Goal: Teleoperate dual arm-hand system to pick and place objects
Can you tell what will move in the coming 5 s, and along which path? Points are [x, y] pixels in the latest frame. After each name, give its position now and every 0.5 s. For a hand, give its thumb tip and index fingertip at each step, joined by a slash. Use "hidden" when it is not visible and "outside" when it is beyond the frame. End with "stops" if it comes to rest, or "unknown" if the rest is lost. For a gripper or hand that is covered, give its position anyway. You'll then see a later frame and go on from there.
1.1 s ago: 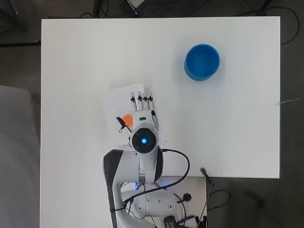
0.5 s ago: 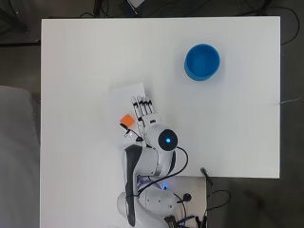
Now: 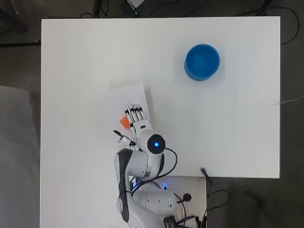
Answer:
orange cube: [127, 121] [126, 121] [127, 114] [146, 81] [196, 66] [197, 73] [191, 63] [203, 59] [200, 62] [203, 53] [199, 56]
five-fingered robot hand: [114, 131]/[125, 106] [118, 128]/[123, 110] [122, 119]/[124, 106] [140, 85]/[143, 72] [188, 67]/[199, 56] [189, 73]/[200, 63] [185, 63]/[194, 52] [197, 59]/[206, 48] [193, 62]/[205, 51] [196, 53]/[209, 37] [190, 57]/[207, 40]

